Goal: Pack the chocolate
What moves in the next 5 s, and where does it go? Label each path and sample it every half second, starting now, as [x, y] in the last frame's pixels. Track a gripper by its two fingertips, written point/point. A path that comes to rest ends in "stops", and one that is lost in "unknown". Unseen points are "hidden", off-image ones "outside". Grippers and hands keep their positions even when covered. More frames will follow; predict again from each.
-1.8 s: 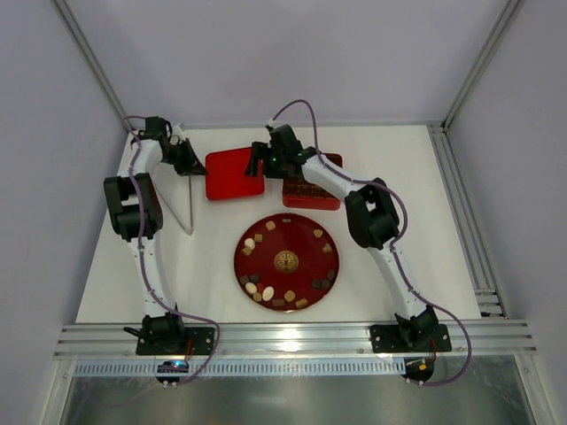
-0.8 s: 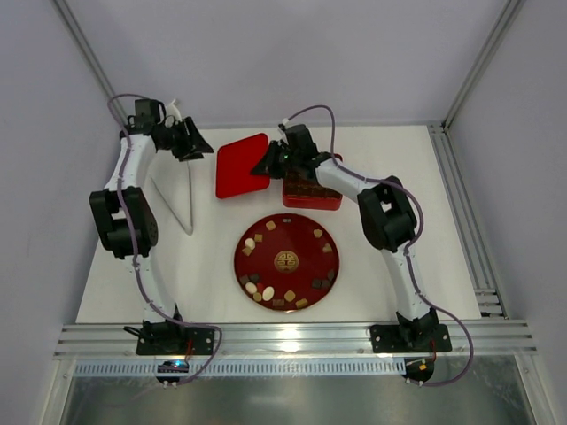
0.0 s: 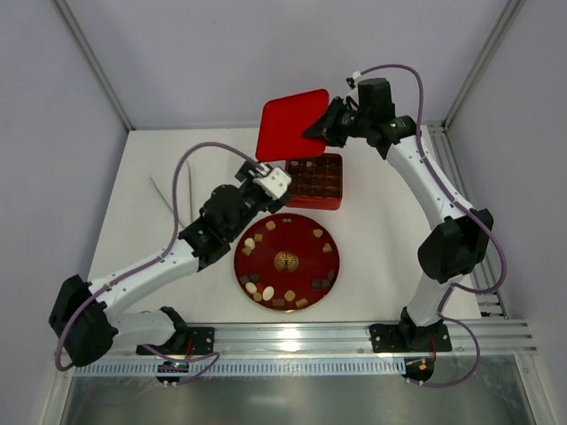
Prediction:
red square lid: [292, 125] [297, 130] [294, 135] [294, 135] [292, 133] [296, 130] [303, 127] [297, 132] [302, 151] [305, 160] [305, 165]
robot's left gripper: [262, 160]/[284, 180] [274, 147]/[292, 163] [283, 143]/[293, 152] [292, 146]/[292, 147] [292, 146]/[293, 146] [288, 141]/[289, 142] [300, 140]/[301, 141] [297, 133]/[297, 133] [297, 149]/[297, 148] [298, 153]/[299, 153] [299, 162]/[299, 161]
robot's right gripper: [302, 135]/[304, 137] [306, 141]/[308, 143] [304, 147]/[305, 148] [304, 145]/[306, 146] [297, 141]/[310, 149] [316, 119]/[339, 130] [357, 101]/[378, 114] [344, 138]/[364, 149] [333, 148]/[351, 159] [330, 157]/[347, 169] [329, 161]/[345, 173]

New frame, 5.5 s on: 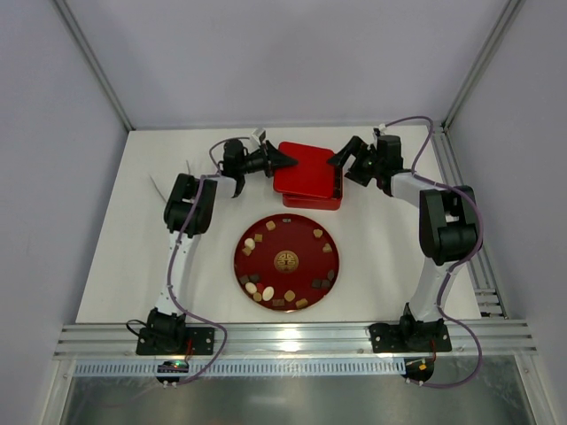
red square lid: [305, 170] [303, 170] [301, 170] [300, 171] [298, 172] [295, 173] [293, 173] [291, 174] [289, 175] [288, 177] [290, 180]
robot's left gripper: [298, 166]/[298, 162] [295, 167]/[296, 160] [293, 169]/[295, 162] [291, 171]/[295, 164] [289, 174]/[294, 165] [285, 175]/[291, 165] [283, 175]/[289, 166] [281, 178]/[288, 166] [275, 177]/[283, 166] [267, 184]/[276, 173] [270, 179]/[279, 169]
robot's right gripper: [328, 161]/[345, 173] [328, 162]/[344, 174] [327, 162]/[344, 174] [326, 163]/[342, 174] [326, 163]/[341, 174] [326, 166]/[339, 176] [329, 171]/[337, 178] stops

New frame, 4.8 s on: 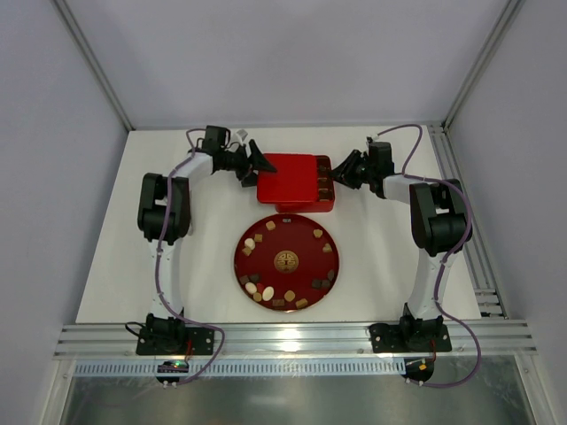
red chocolate box with compartments: [304, 184] [304, 184] [304, 184] [300, 184] [296, 185] [295, 184] [295, 184] stops
robot's right gripper: [330, 174]/[334, 177] [330, 174]/[334, 177] [328, 175]/[332, 178] [326, 177]/[330, 181] [322, 181]/[327, 184] [321, 182]/[325, 186] [323, 181]/[327, 186] [329, 178]/[332, 182] [331, 177]/[333, 180] [330, 180]/[331, 182] [325, 184]/[326, 186]

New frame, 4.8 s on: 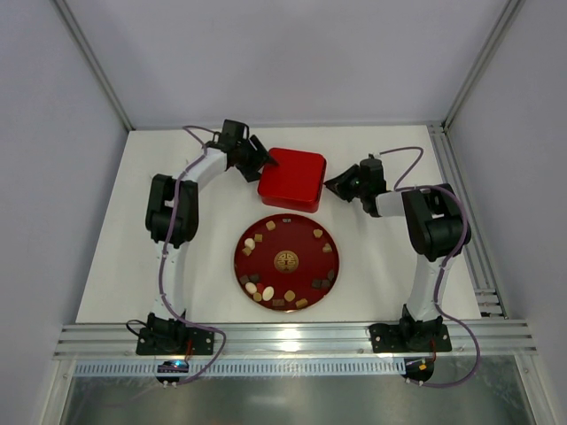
robot's left gripper: [266, 176]/[278, 164] [267, 174]/[279, 162] [268, 171]/[280, 160] stops

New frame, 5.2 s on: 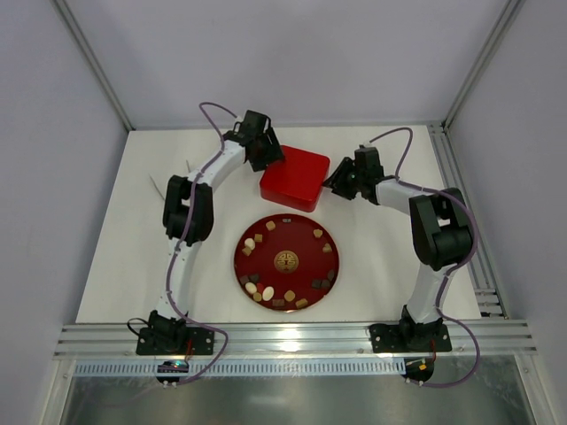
red square lid: [295, 174] [299, 178] [304, 180] stops
red chocolate box with compartments: [295, 180] [299, 183] [303, 185] stops
robot's left gripper: [271, 169]/[285, 161] [273, 173]/[287, 165] [276, 176]/[290, 168] [277, 178]/[291, 170] [276, 181]/[290, 172] [275, 184]/[289, 176] [275, 184]/[289, 178] [276, 185]/[290, 179] [277, 187]/[291, 182] [278, 188]/[291, 182] [272, 192]/[288, 186]
robot's right gripper: [323, 183]/[331, 189] [329, 187]/[337, 194] [331, 180]/[339, 187] [328, 192]/[334, 196] [329, 186]/[335, 189] [331, 181]/[338, 185] [329, 162]/[337, 166] [333, 161]/[339, 163] [330, 193]/[339, 196] [326, 203]/[335, 205] [321, 191]/[331, 193]

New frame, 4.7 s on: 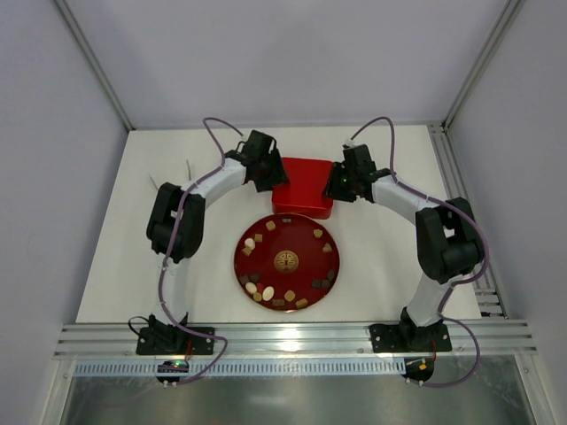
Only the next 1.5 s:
robot's left gripper: [275, 190]/[288, 184] [270, 194]/[287, 187] [252, 186]/[272, 180] [231, 173]/[254, 169]
robot's right gripper: [323, 196]/[333, 198] [320, 189]/[331, 191] [323, 183]/[340, 186] [341, 154]/[366, 156]

